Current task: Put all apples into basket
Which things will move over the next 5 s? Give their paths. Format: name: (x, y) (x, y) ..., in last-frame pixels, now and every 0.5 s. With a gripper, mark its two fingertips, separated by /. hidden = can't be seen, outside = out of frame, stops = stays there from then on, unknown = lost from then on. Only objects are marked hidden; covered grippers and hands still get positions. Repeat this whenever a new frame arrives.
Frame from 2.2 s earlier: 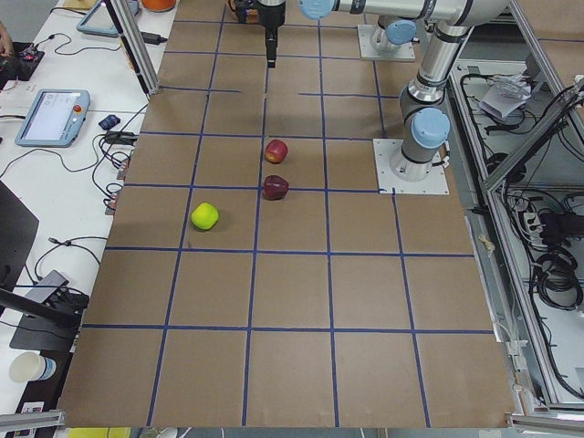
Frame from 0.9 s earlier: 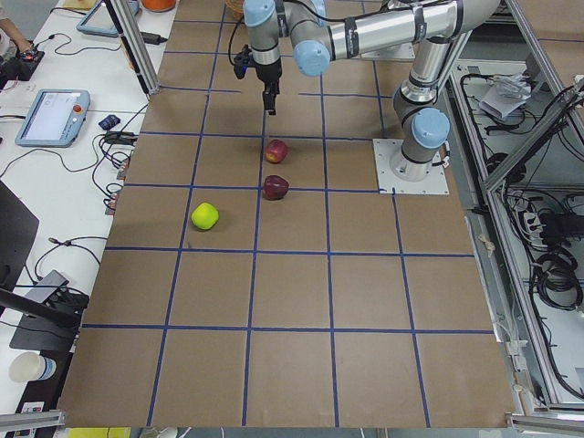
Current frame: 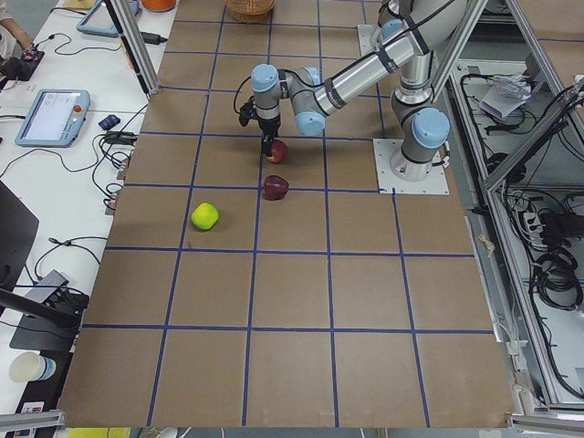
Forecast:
red-yellow apple: (276, 151) (276, 151) (278, 138) (281, 102) (281, 74) (268, 77) (268, 79) (272, 79) stops
robot's left gripper: (270, 156)/(275, 138) (273, 162)/(278, 144) (267, 135)/(270, 122) (277, 89)/(277, 77) (282, 83)/(281, 70) (275, 78)/(275, 60) (266, 81)/(266, 64) (255, 127)/(256, 107) (263, 175)/(264, 153) (266, 198)/(268, 176) (268, 200)/(270, 179)
robot's right gripper: outside outside outside outside outside outside (286, 2)/outside (269, 27)/(276, 15) (251, 49)/(260, 37) (251, 70)/(261, 58) (259, 77)/(269, 64)

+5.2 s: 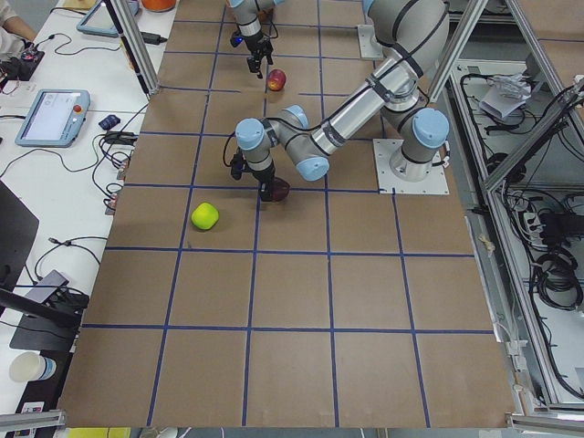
dark red apple: (276, 189) (274, 168) (272, 148) (271, 126) (273, 101) (273, 85) (270, 84) stops
robot's left gripper: (270, 201)/(271, 179) (275, 201)/(276, 180) (268, 180)/(270, 162) (268, 136)/(272, 118) (274, 106)/(274, 90) (269, 95)/(270, 79) (268, 89)/(267, 72) (260, 87)/(261, 69) (248, 111)/(250, 92) (231, 152)/(239, 131) (206, 188)/(220, 168)
robot's right gripper: (261, 79)/(271, 67) (270, 86)/(279, 73) (274, 89)/(282, 78) (269, 77)/(277, 68) (260, 20)/(266, 12) outside outside outside outside outside outside

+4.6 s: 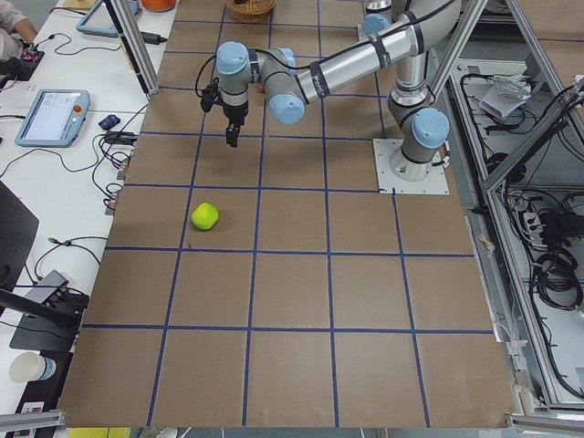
dark red apple: (267, 82) (267, 82) (267, 82) (267, 82) (267, 82) (267, 82) (266, 78) (263, 72) (262, 68) hidden hidden
green apple: (204, 216) (205, 217) (205, 217) (205, 217) (206, 216) (207, 214) (206, 203) (204, 184) (208, 159) (220, 124) (232, 89)
robot's left gripper: (226, 158)/(235, 138) (200, 198)/(216, 178) (191, 225)/(208, 205) (196, 229)/(212, 208) (202, 227)/(217, 205) (203, 226)/(218, 205) (201, 224)/(216, 203) (196, 201)/(211, 181) (210, 163)/(222, 143) (232, 123)/(238, 104) (237, 93)/(238, 76)
robot's right gripper: outside (255, 6)/outside (254, 51)/(254, 37) (256, 72)/(255, 58) (261, 81)/(260, 69) (266, 86)/(265, 74) (268, 89)/(267, 77) (266, 86)/(265, 76) (250, 39)/(252, 28) outside outside

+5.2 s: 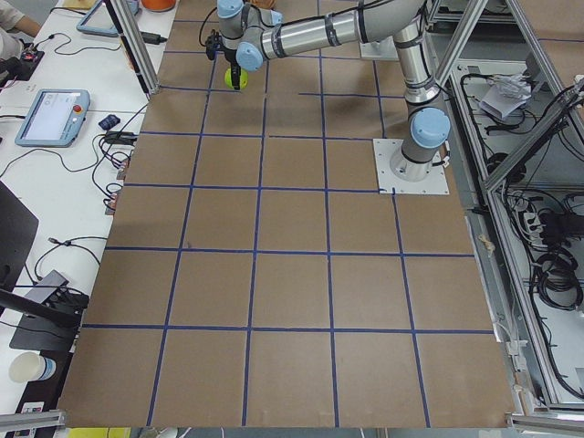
green apple: (235, 78) (244, 80) (252, 83) (258, 85) stops
robot's left gripper: (238, 89)/(238, 73) (248, 85)/(247, 69) (256, 90)/(255, 75) (250, 86)/(248, 69) (253, 74)/(253, 56) (264, 73)/(264, 55) (272, 74)/(273, 56) stops
robot's right gripper: outside outside outside outside (243, 9)/outside (237, 33)/(247, 25) (239, 65)/(250, 57) (247, 80)/(258, 71) (252, 88)/(262, 78) stops

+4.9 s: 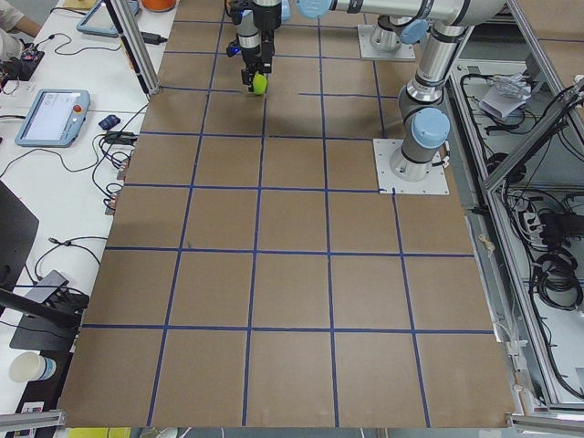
robot's right gripper: (253, 94)/(262, 84) (240, 67)/(250, 56) (232, 17)/(240, 6) outside outside (240, 0)/outside (239, 1)/outside outside outside outside outside

